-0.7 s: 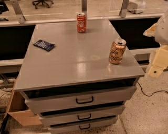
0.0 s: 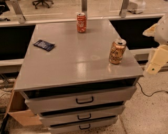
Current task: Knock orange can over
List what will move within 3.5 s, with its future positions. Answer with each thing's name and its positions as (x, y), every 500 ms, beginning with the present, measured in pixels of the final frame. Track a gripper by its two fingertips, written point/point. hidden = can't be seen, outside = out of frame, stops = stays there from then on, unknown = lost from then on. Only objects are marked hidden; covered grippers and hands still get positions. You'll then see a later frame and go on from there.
orange can: (117, 52) (117, 52) (117, 52) (113, 50) (100, 45) (84, 43) (72, 47) (73, 46)
robot gripper: (145, 75)/(143, 33) (138, 71)/(138, 34) (126, 67)/(126, 36) (110, 65)/(112, 37) (95, 61)/(98, 35) (82, 56)/(86, 32) (77, 51)/(81, 28) (87, 48)/(90, 24)

